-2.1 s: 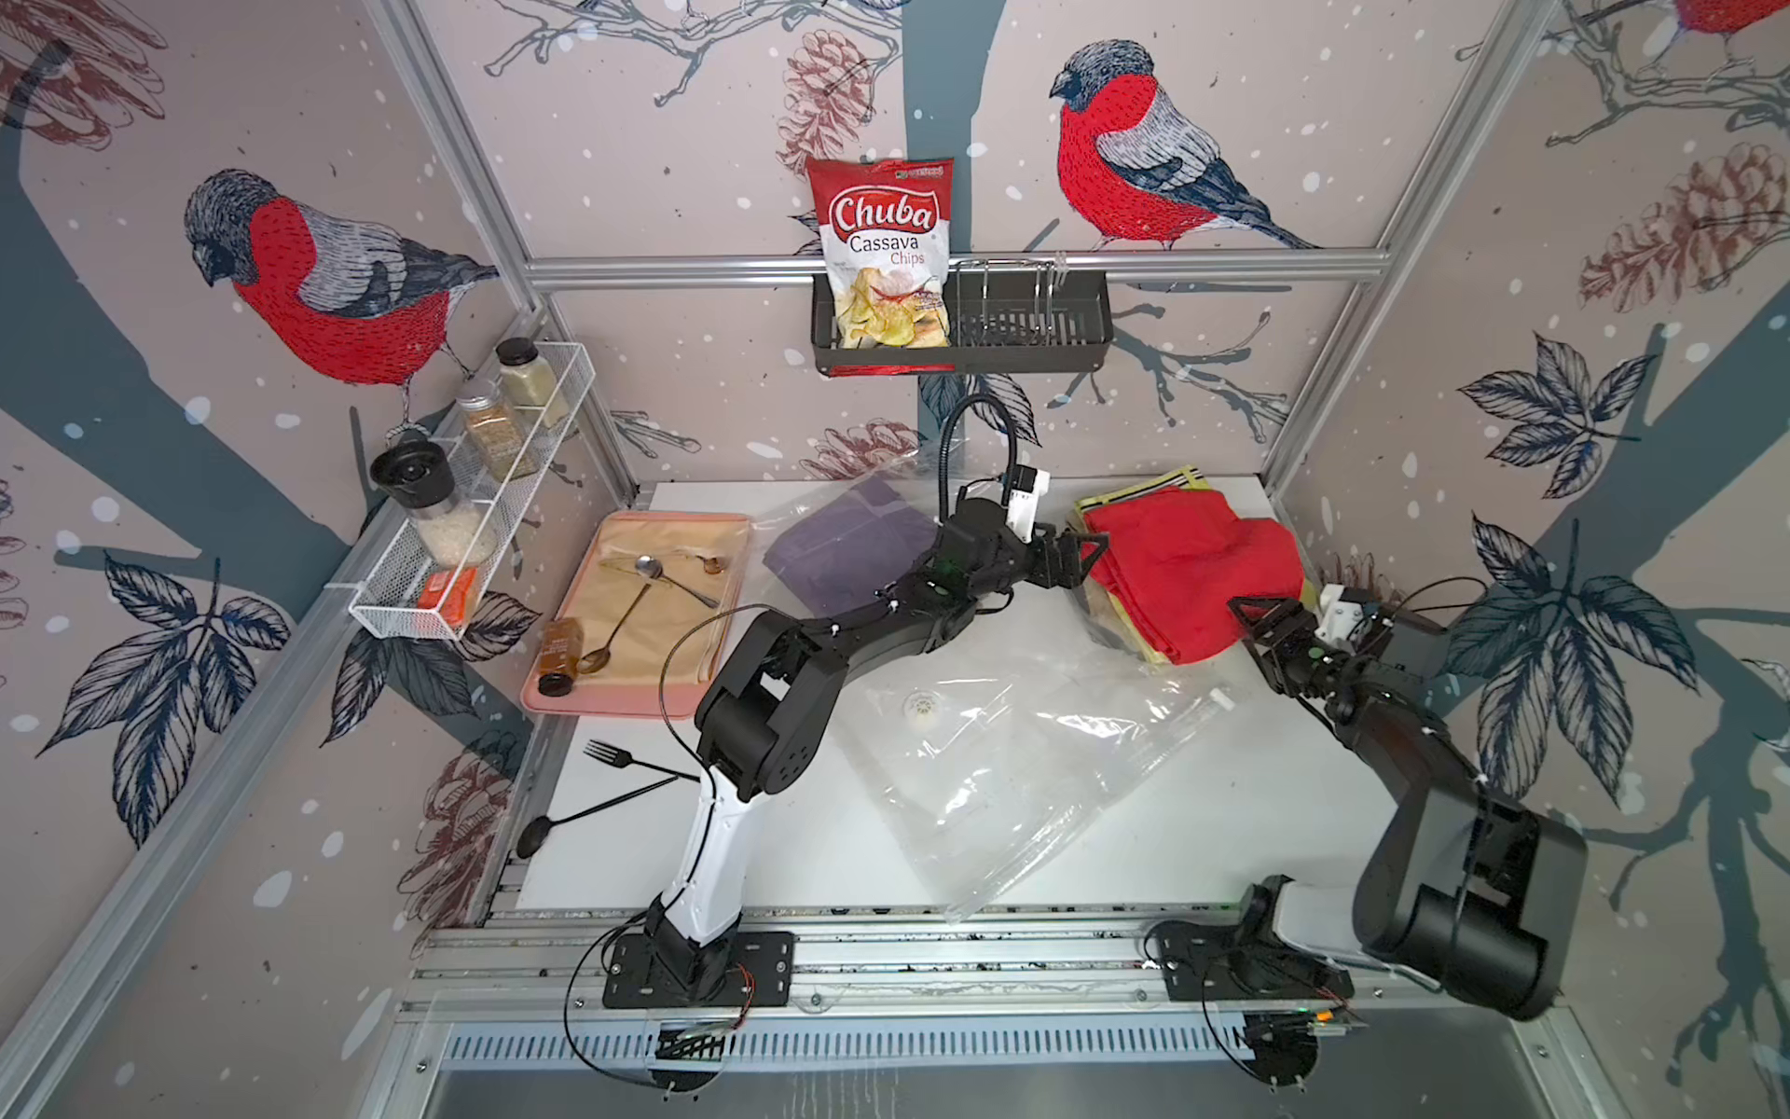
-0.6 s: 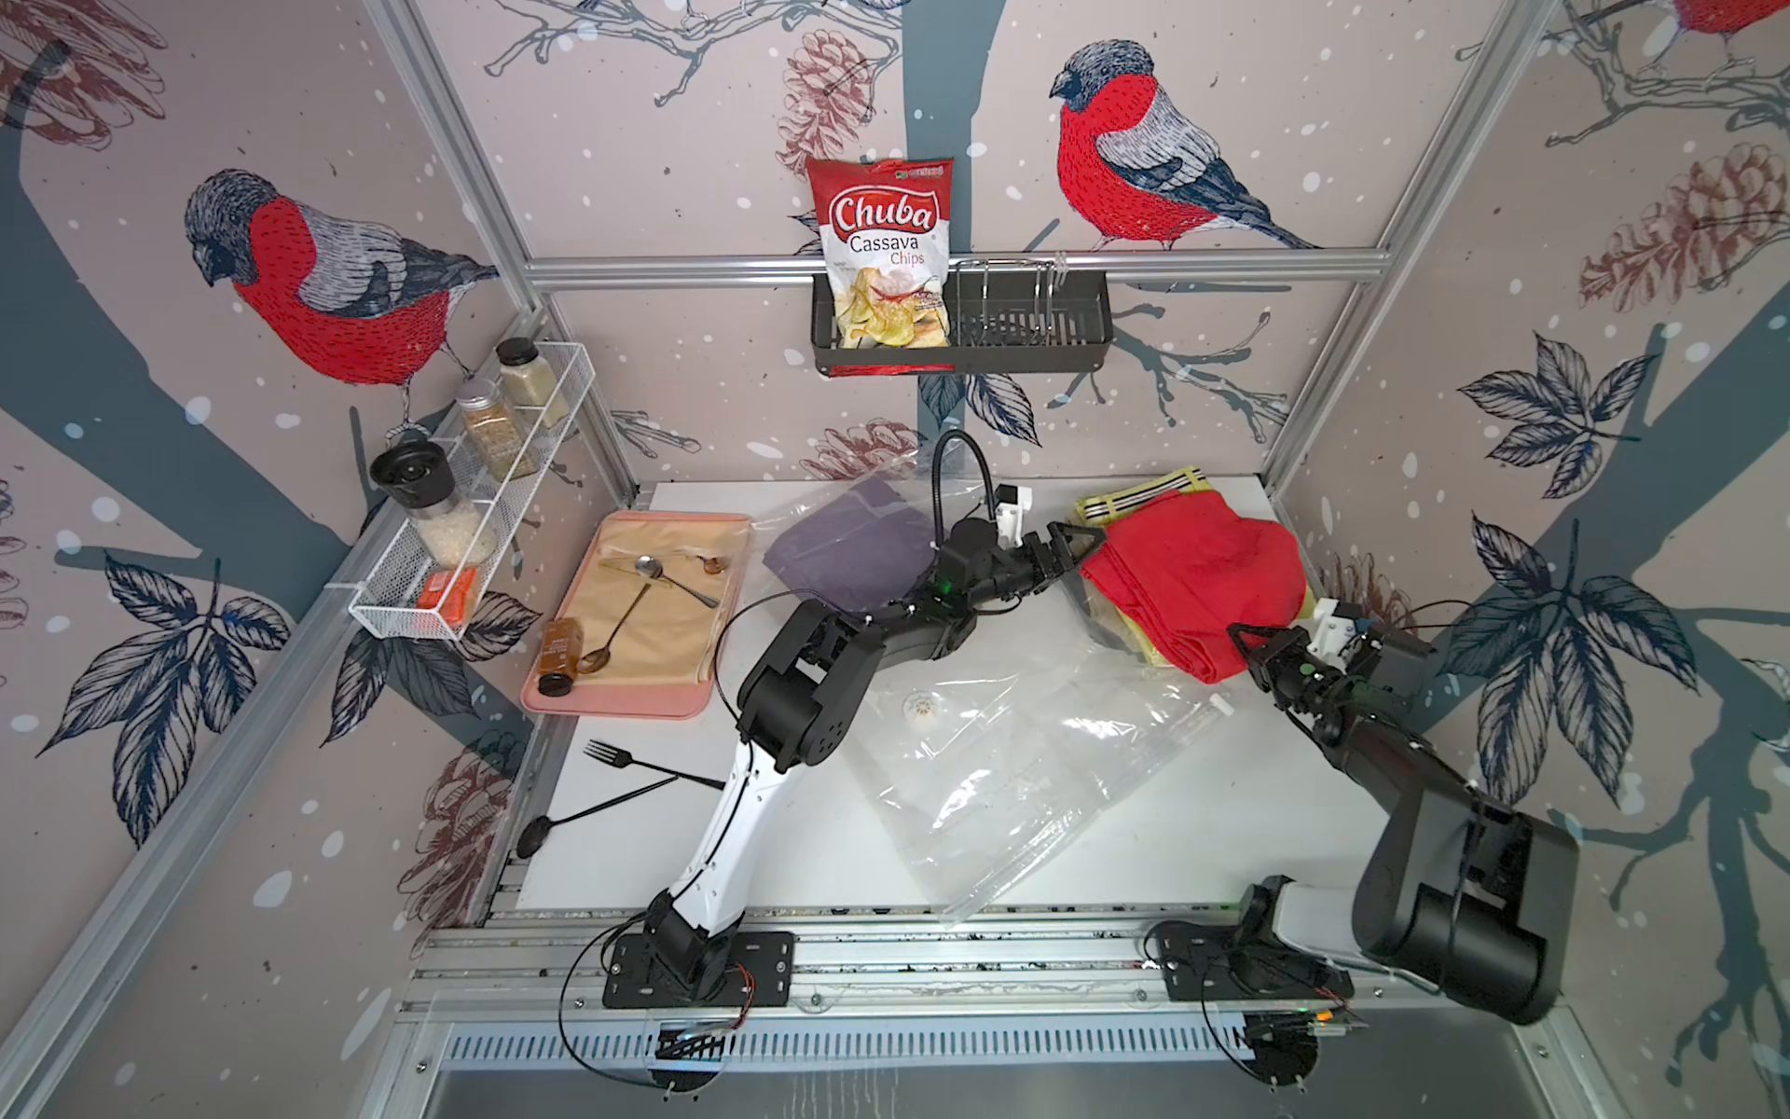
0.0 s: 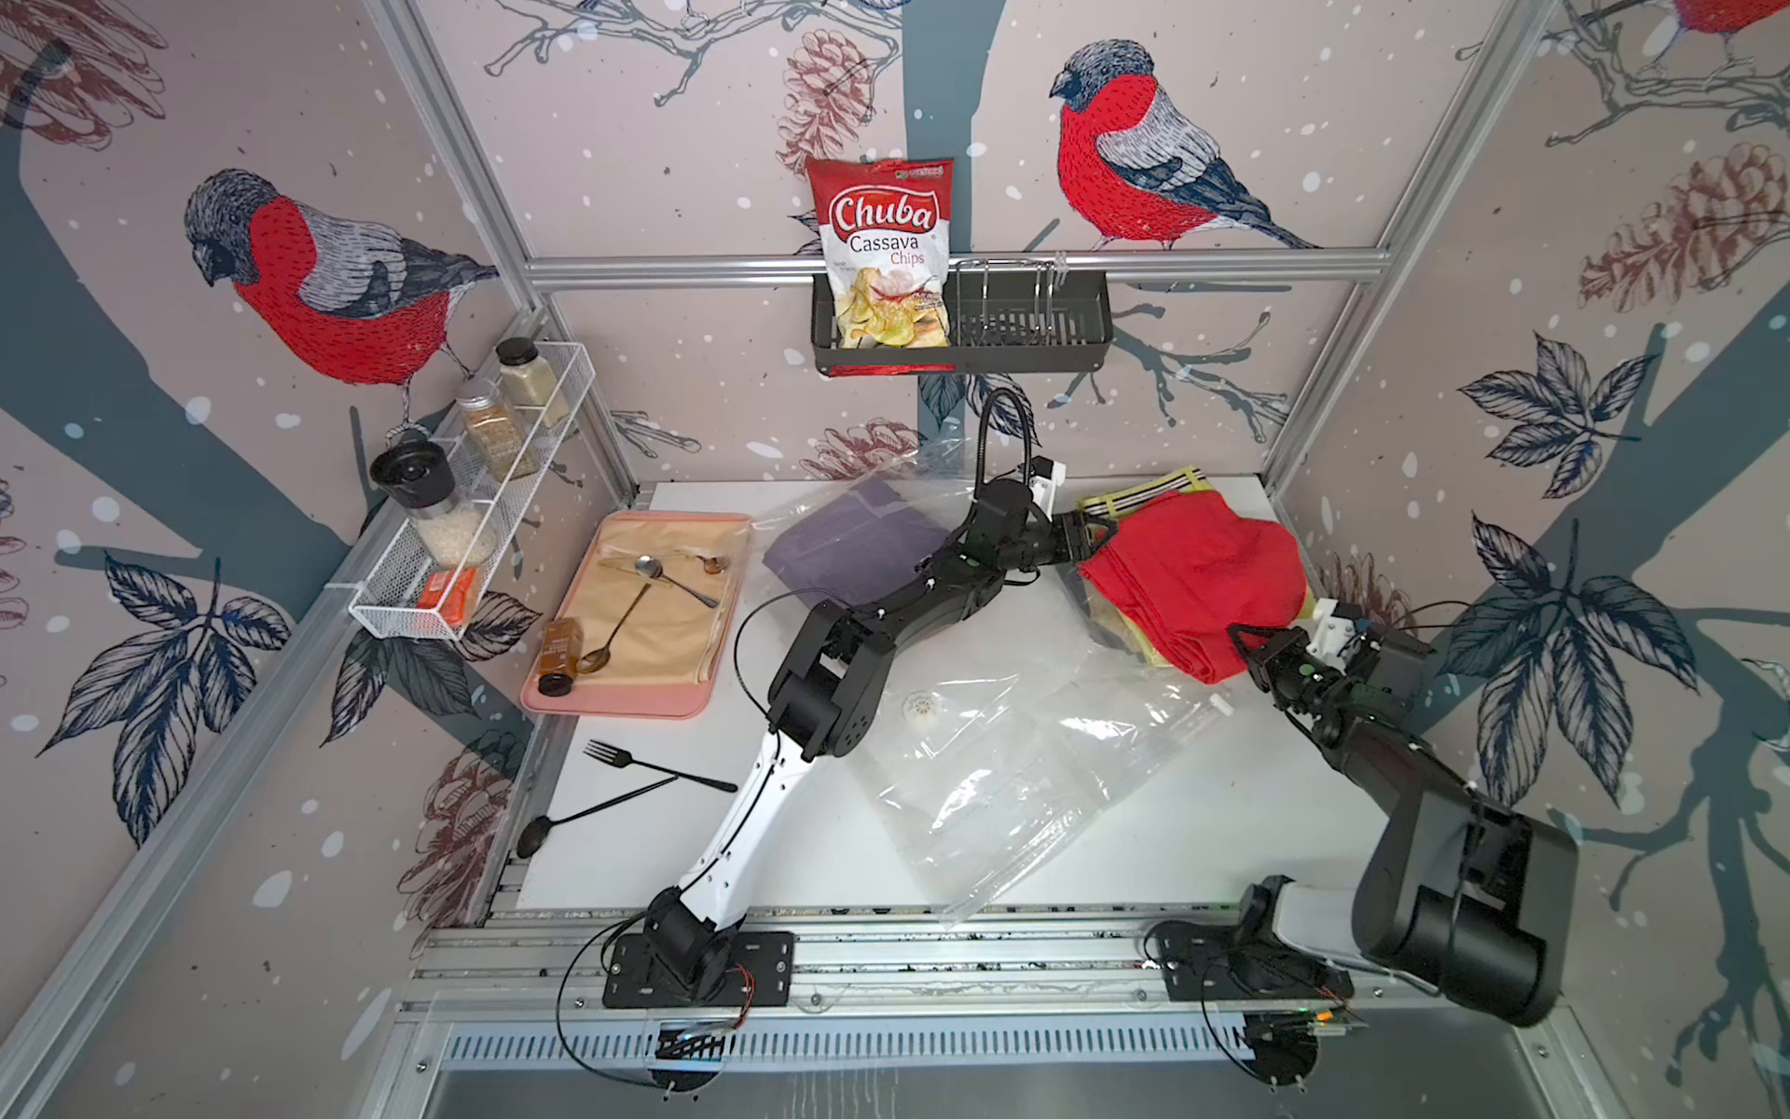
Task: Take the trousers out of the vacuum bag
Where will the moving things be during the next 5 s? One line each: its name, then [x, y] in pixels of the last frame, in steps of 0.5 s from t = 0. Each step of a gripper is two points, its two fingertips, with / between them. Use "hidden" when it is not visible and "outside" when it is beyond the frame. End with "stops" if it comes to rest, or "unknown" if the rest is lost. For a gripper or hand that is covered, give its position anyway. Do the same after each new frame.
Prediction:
robot's left gripper: [1094, 532]/[1117, 528] [1107, 535]/[1108, 534] [1101, 539]/[1103, 538] [1065, 552]/[1101, 541] [1072, 581]/[1104, 561] [1098, 570]/[1115, 556] [1131, 516]/[1134, 514] [1112, 540]/[1115, 537] [1134, 549]/[1138, 546] [1115, 572]/[1141, 555] [1118, 578]/[1147, 563]

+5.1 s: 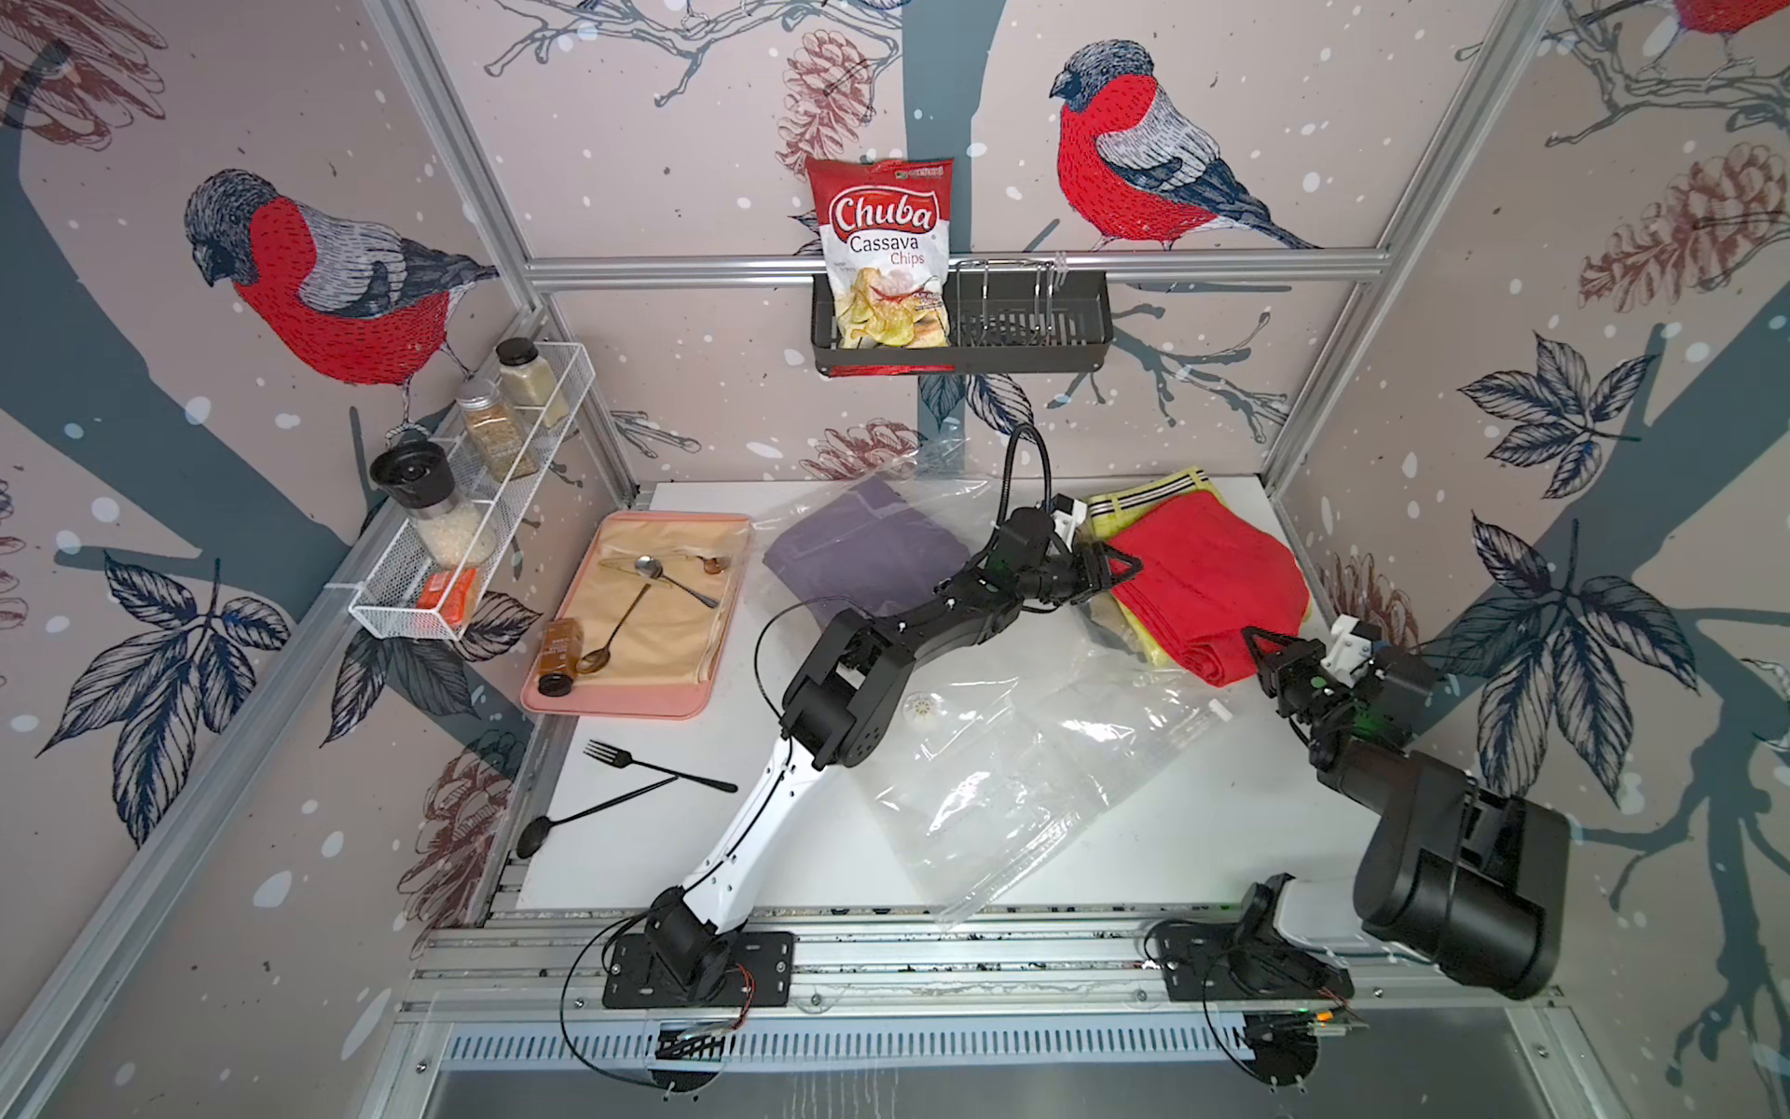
robot's left gripper: [1121, 576]/[1143, 566] [1142, 556]/[1144, 554] [1137, 514]/[1141, 512] [1106, 527]/[1109, 525] [1106, 525]/[1109, 523] [1104, 526]/[1108, 524] [1103, 525]/[1107, 522] [1080, 509]/[1109, 487] [1033, 501]/[1078, 492] [1019, 674]/[1083, 713] [1081, 756]/[1148, 816]
robot's right gripper: [1246, 631]/[1247, 636] [1244, 626]/[1245, 632] [1236, 592]/[1236, 596] [1216, 607]/[1222, 633] [1247, 586]/[1248, 622] [1265, 568]/[1260, 586] [1275, 565]/[1278, 576] [1285, 574]/[1306, 618] [1200, 595]/[1237, 629] [1165, 668]/[1208, 700] [1187, 689]/[1235, 722]

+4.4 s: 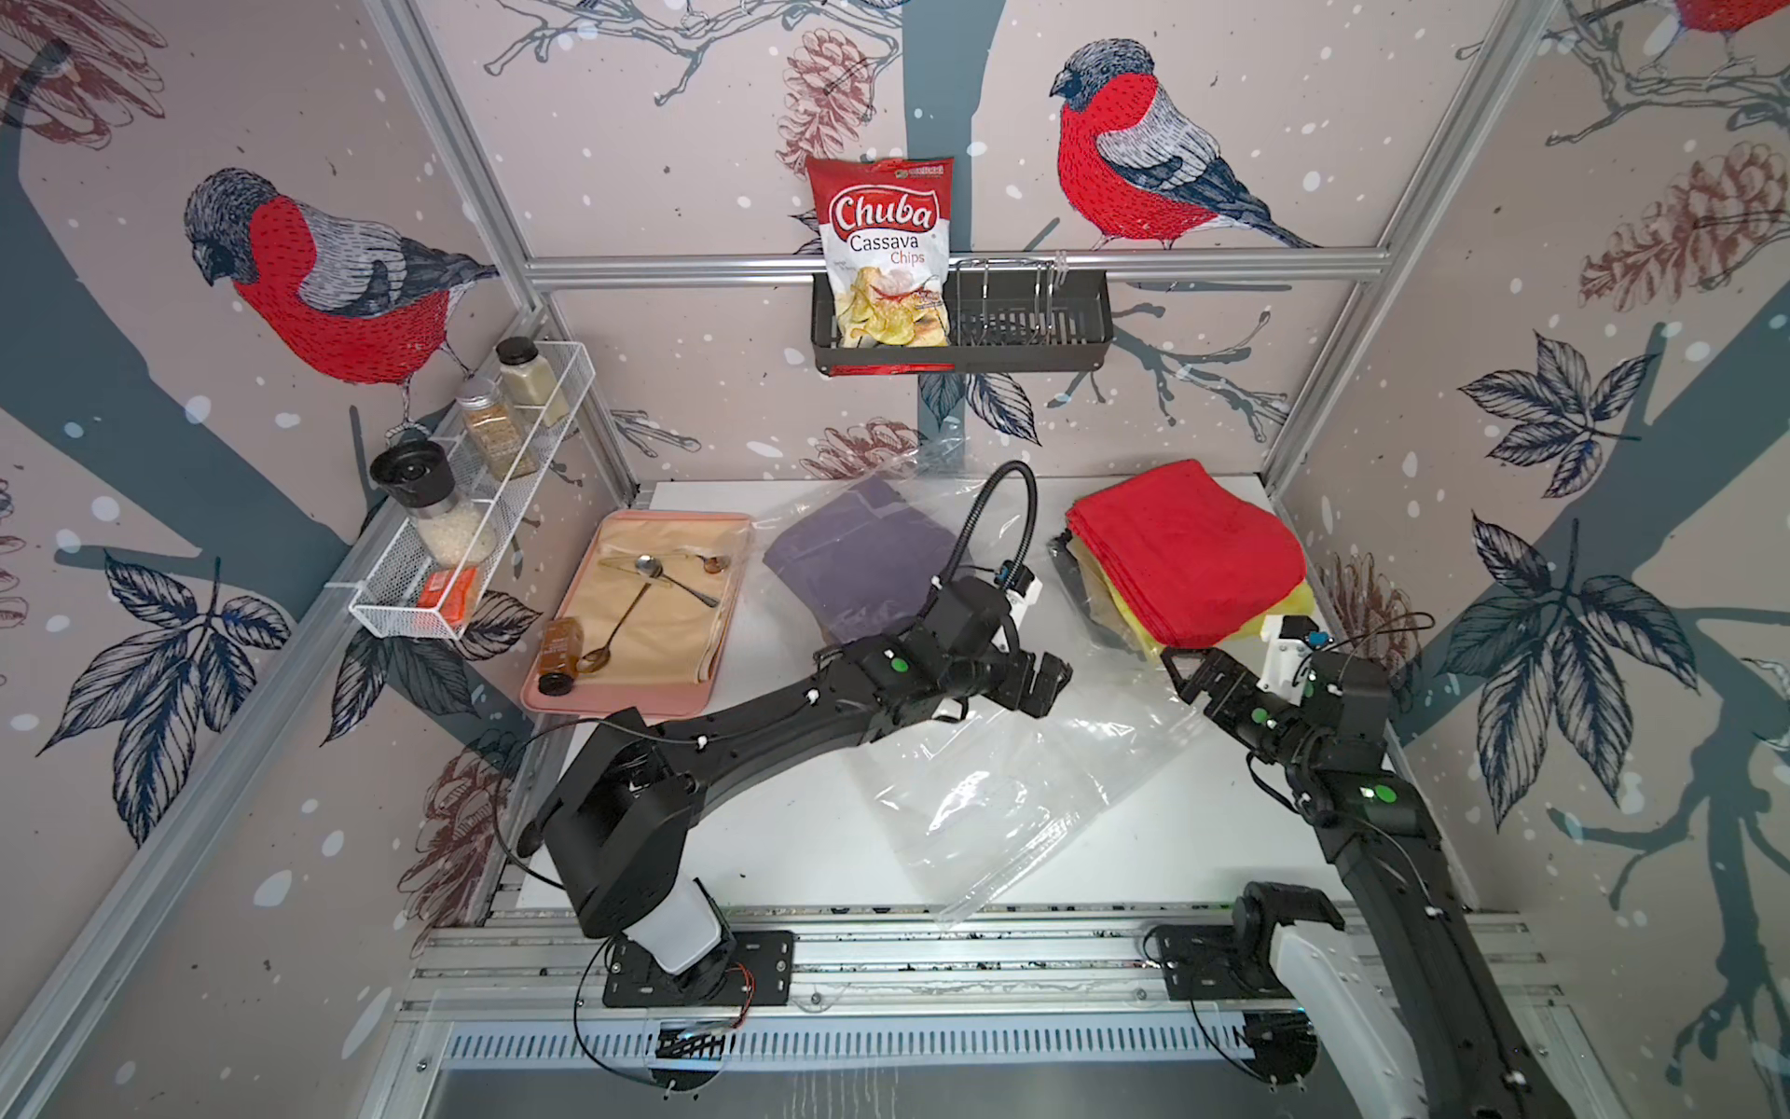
clear plastic vacuum bag: [976, 683] [976, 683] [976, 683] [973, 671] [973, 652] [973, 641] [973, 639] [972, 641] stops
robot's left gripper: [1008, 647]/[1070, 677] [1076, 745]/[1143, 805] [1057, 747]/[1111, 789] [1056, 709]/[1059, 710] [1070, 669]/[1072, 670] [1071, 629]/[1073, 630] [1070, 619]/[1072, 620] [1052, 613]/[1054, 614] [1030, 608]/[1032, 609] [995, 616]/[997, 616] [984, 623]/[986, 624]
robot's right gripper: [1165, 653]/[1208, 686] [1184, 685]/[1231, 718] [1198, 700]/[1250, 733] [1167, 753]/[1189, 767] [1147, 739]/[1155, 750] [1100, 739]/[1111, 746] [1029, 744]/[1049, 748] [973, 675]/[991, 681] [931, 625]/[945, 639] [928, 613]/[943, 634] [915, 596]/[927, 616]

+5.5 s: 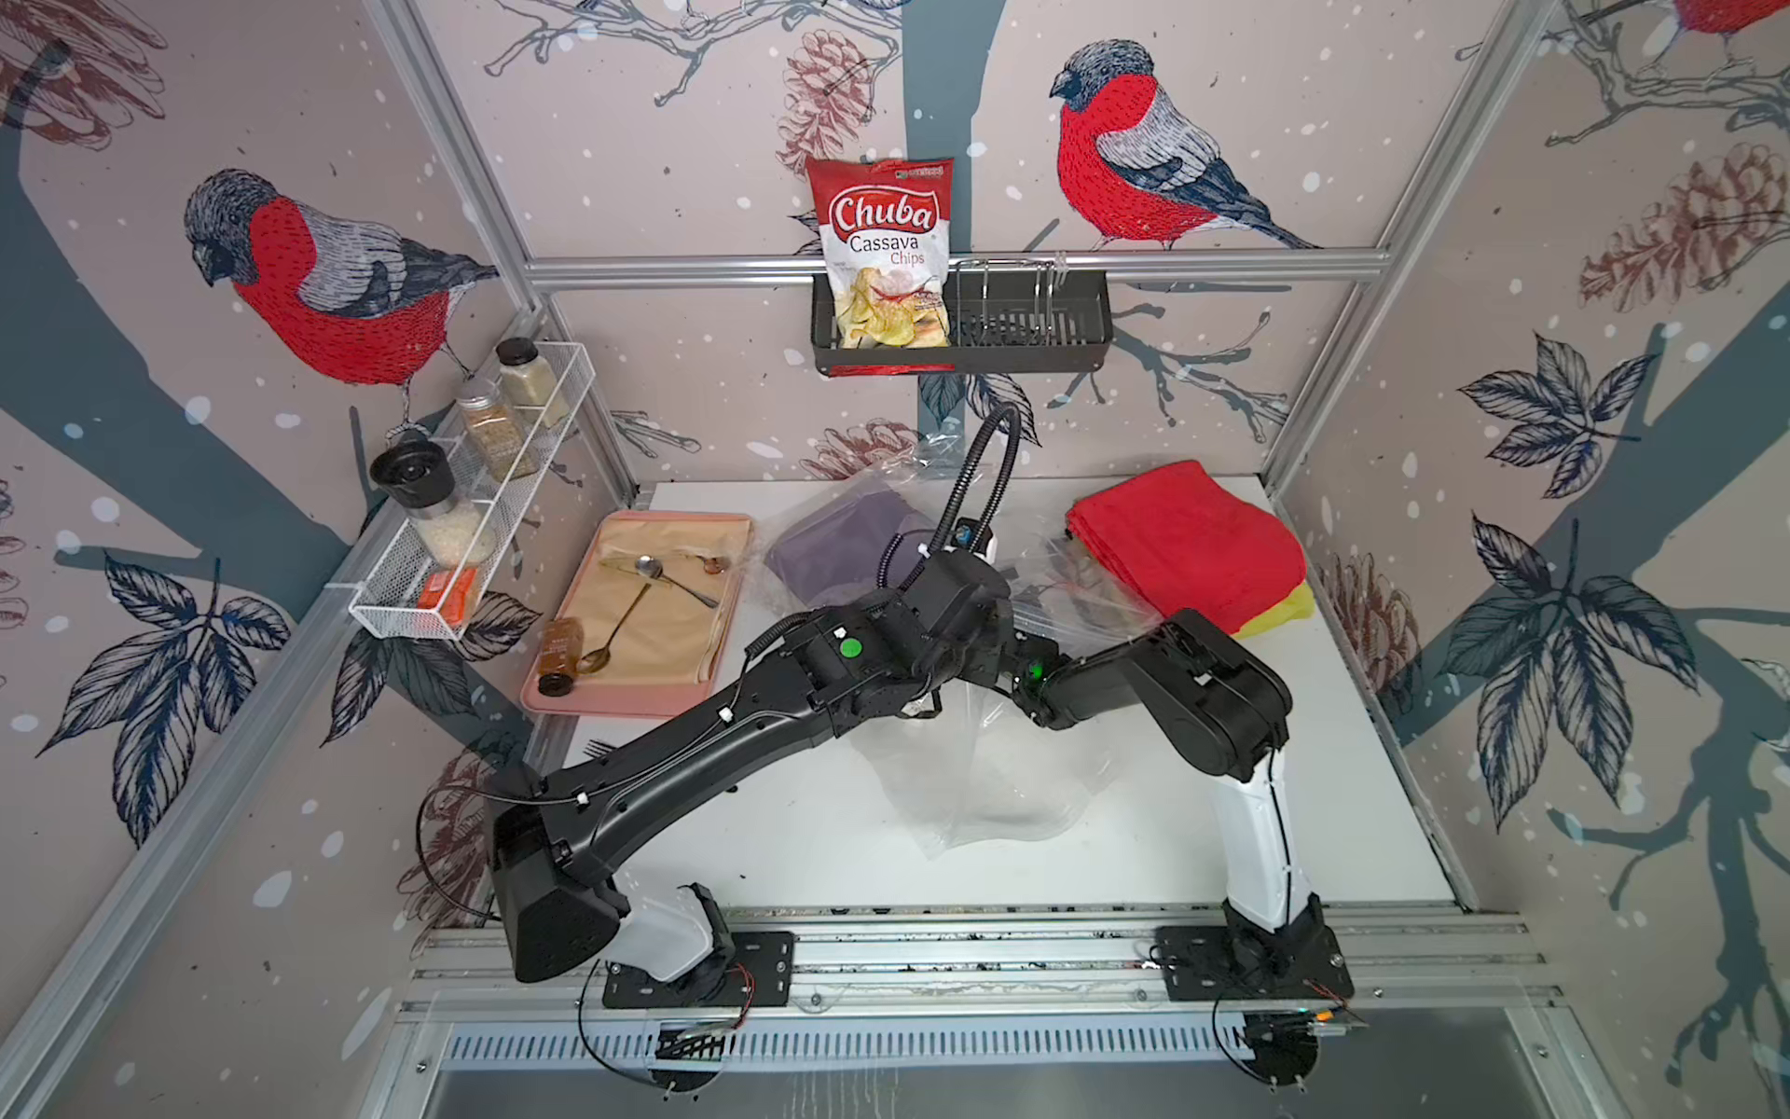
purple folded trousers: [870, 565] [870, 565] [870, 565] [889, 590] [925, 639] [962, 684] [980, 691] stops
brown folded trousers: hidden hidden hidden [887, 599] [907, 619] [936, 641] [951, 646] stops
clear plastic vacuum bag: [959, 643] [959, 643] [959, 643] [974, 651] [1002, 668] [1024, 681] [1026, 674] [1042, 691] [1054, 706] stops
robot's left gripper: [982, 622]/[984, 622] [984, 623]/[985, 624] [984, 623]/[985, 624] [986, 618]/[988, 618] [991, 620]/[993, 621] [976, 615]/[1025, 630] [874, 595]/[945, 604] [959, 665]/[985, 716] [870, 595]/[919, 602] [817, 616]/[871, 605] [837, 653]/[887, 643]
robot's right gripper: [912, 596]/[924, 616] [907, 589]/[920, 611] [907, 587]/[912, 596] [922, 597]/[924, 599] [962, 634]/[964, 635] [1014, 692]/[1016, 694] [1037, 698]/[1040, 700] stops

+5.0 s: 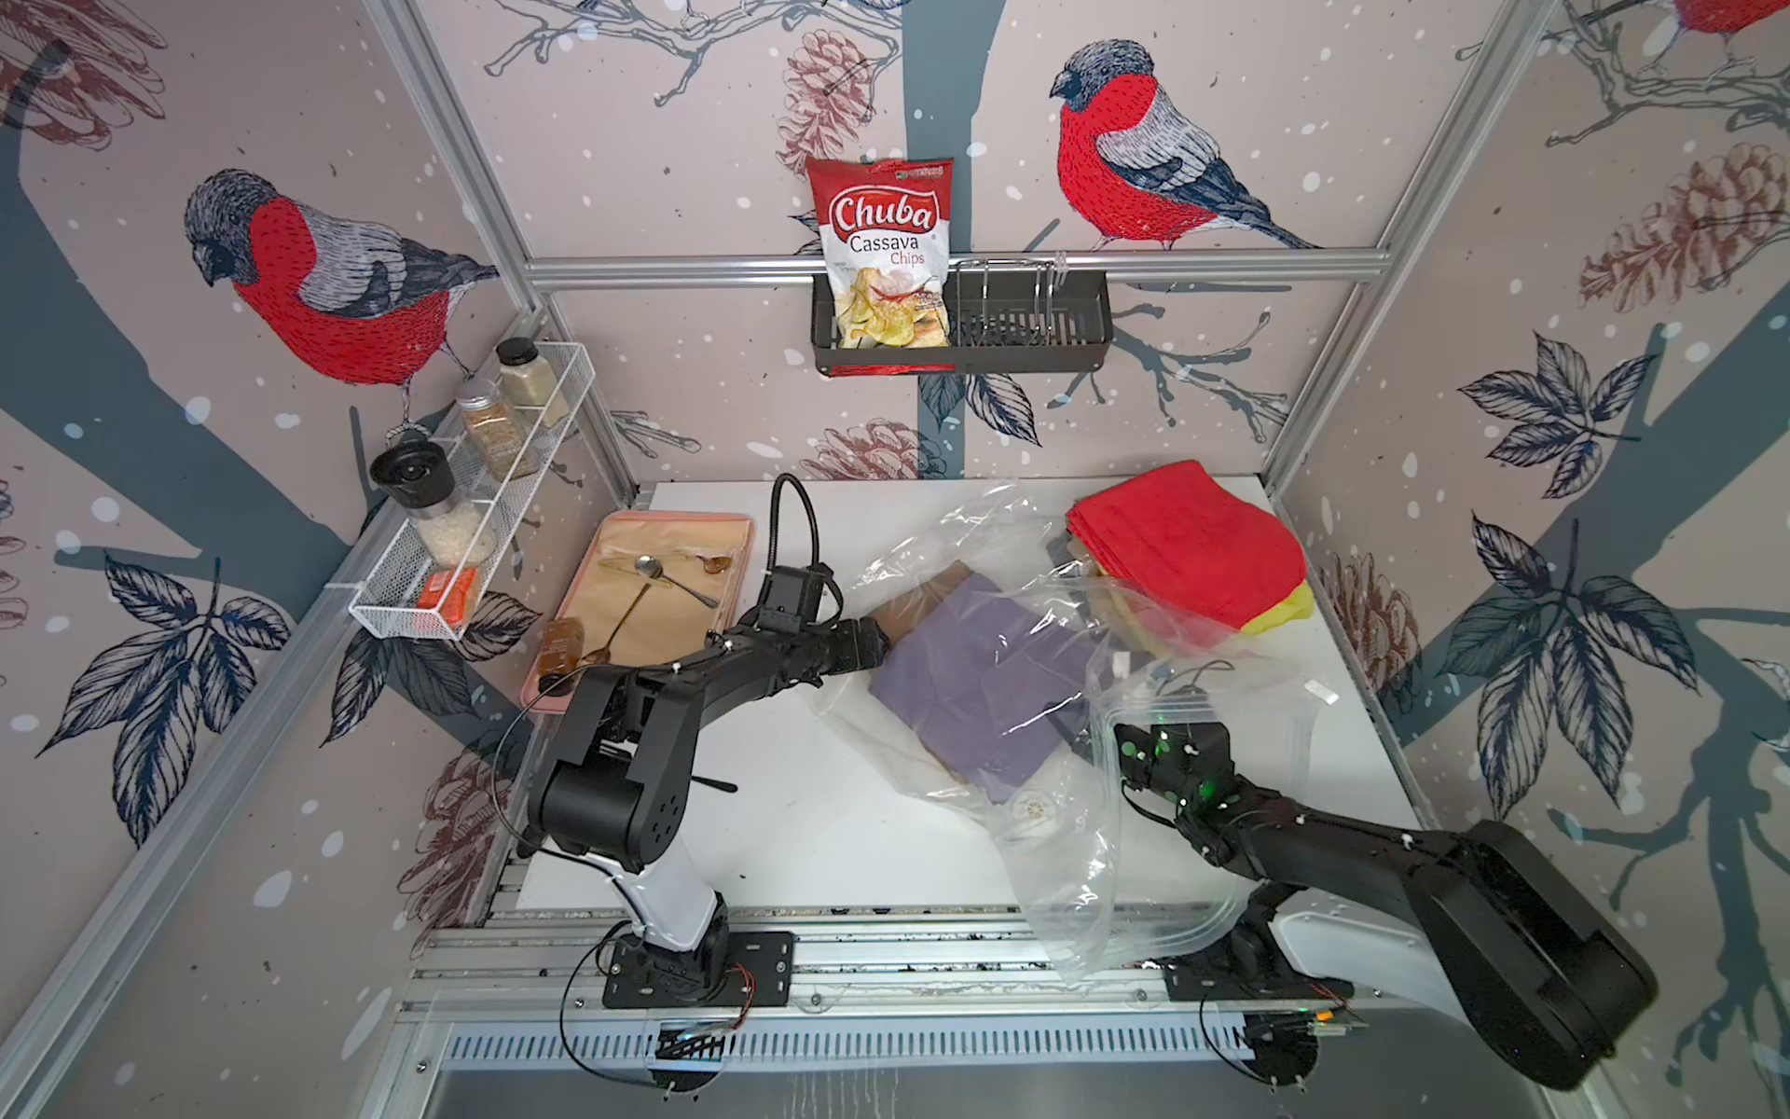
purple folded trousers: [987, 683] [990, 683] [996, 680] [1012, 680] [1035, 711] [1066, 732] [1091, 739] stops
brown folded trousers: [951, 646] [954, 643] [957, 641] [901, 607] [864, 582] stops
clear plastic vacuum bag: [1060, 711] [1063, 713] [1063, 716] [990, 683] [945, 655] stops
robot's left gripper: [838, 654]/[886, 645] [864, 633]/[882, 627] [876, 618]/[879, 617] [813, 561]/[816, 559] [772, 539]/[776, 537] [764, 533]/[783, 522] [825, 491]/[883, 478] [1015, 640]/[1079, 692] [1090, 758]/[1150, 832] [1072, 775]/[1115, 829] [1066, 797]/[1069, 800]
robot's right gripper: [1047, 709]/[1049, 710] [1048, 707]/[1050, 708] [1051, 703]/[1053, 705] [1063, 703]/[1065, 704] [1079, 721]/[1080, 723] [1109, 747]/[1110, 749] [1139, 737]/[1141, 739] stops

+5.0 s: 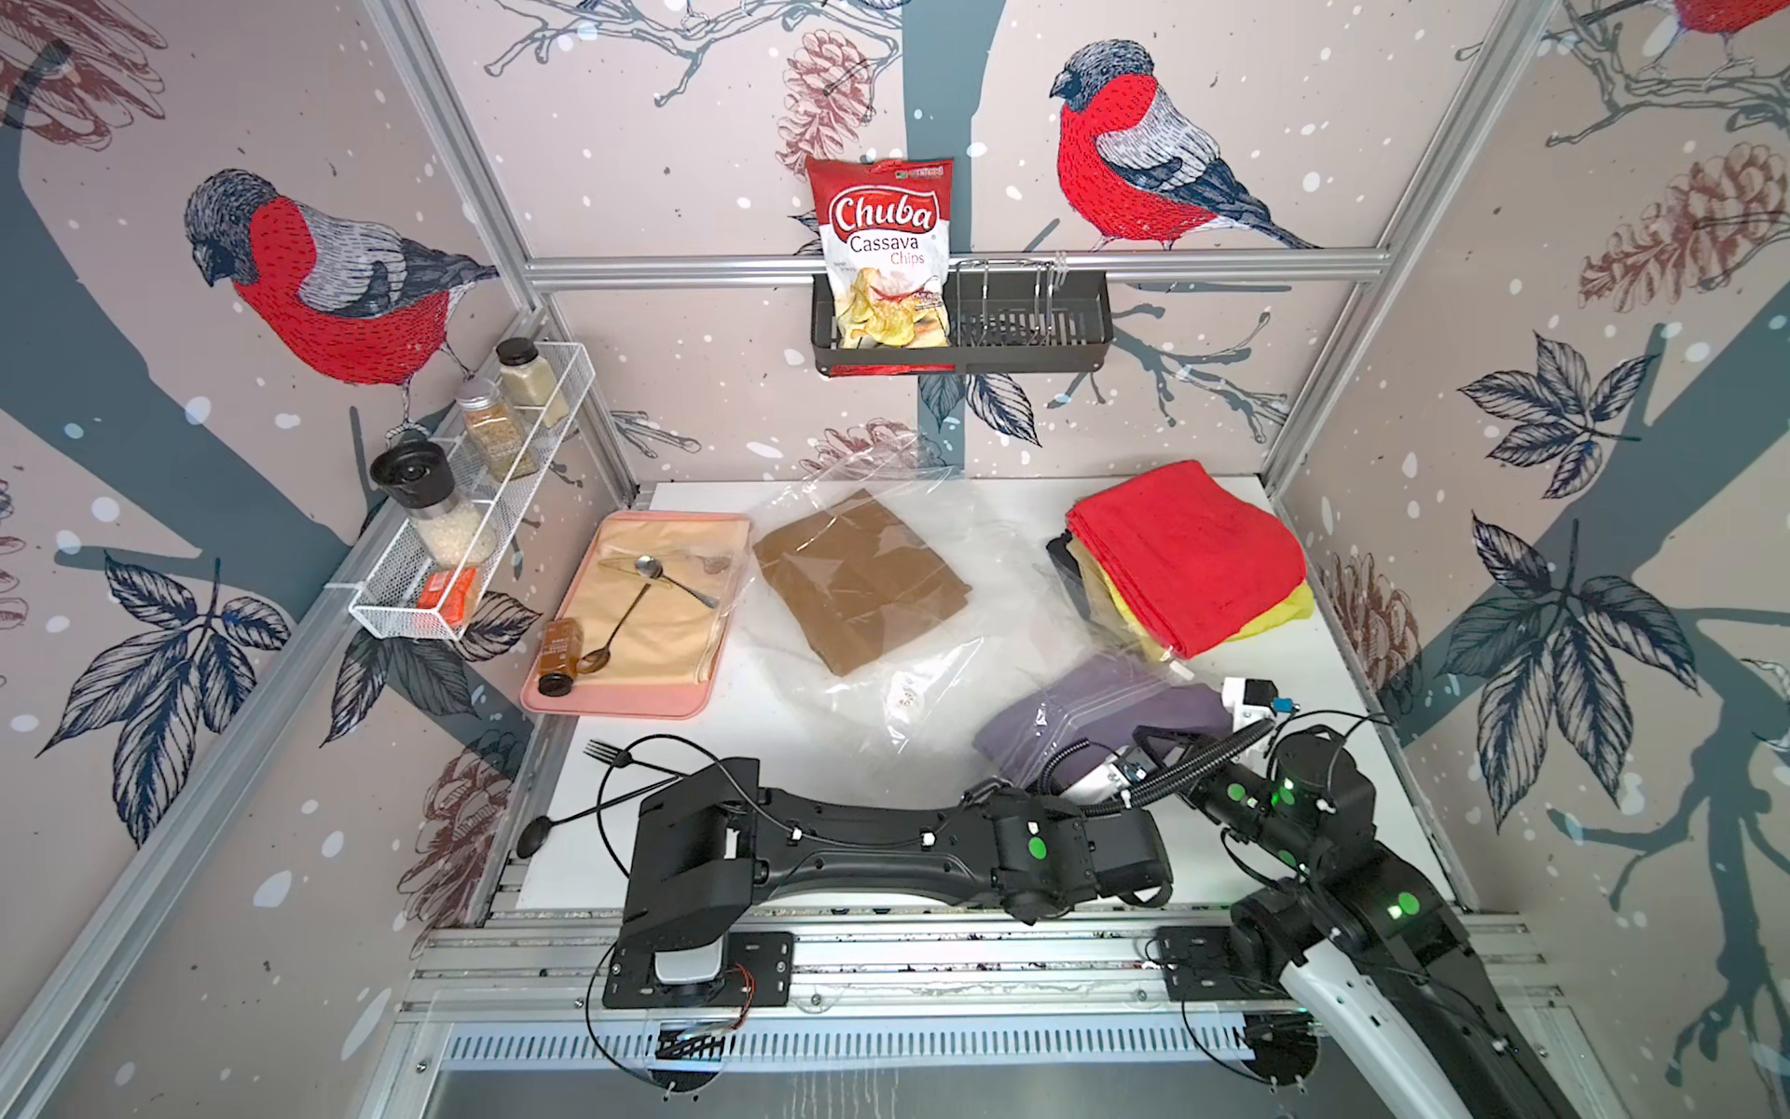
purple folded trousers: [1094, 739] [1090, 742] [1084, 745] [1093, 750] [1161, 703] [1234, 615] [1287, 537] [1218, 494] [1198, 461] [1175, 428] [1167, 435]
robot's left gripper: [1066, 797]/[1069, 800] [1059, 797]/[1066, 805] [1045, 807]/[1052, 815] [1057, 809]/[1064, 817] [1141, 770]/[1148, 780] [1195, 644]/[1203, 652] [1228, 557]/[1236, 564] [1175, 479]/[1182, 484] [1151, 451]/[1157, 456] [1119, 418]/[1125, 422] [1106, 423]/[1113, 427]
robot's right gripper: [1137, 731]/[1140, 733] [1147, 700]/[1177, 733] [1159, 726]/[1189, 768] [1172, 742]/[1175, 746] [1229, 648]/[1232, 653] [1280, 515]/[1284, 520] [1332, 460]/[1335, 464] [1294, 436]/[1295, 440] [1262, 408]/[1262, 411] [1229, 381]/[1229, 383] [1211, 387]/[1210, 389]

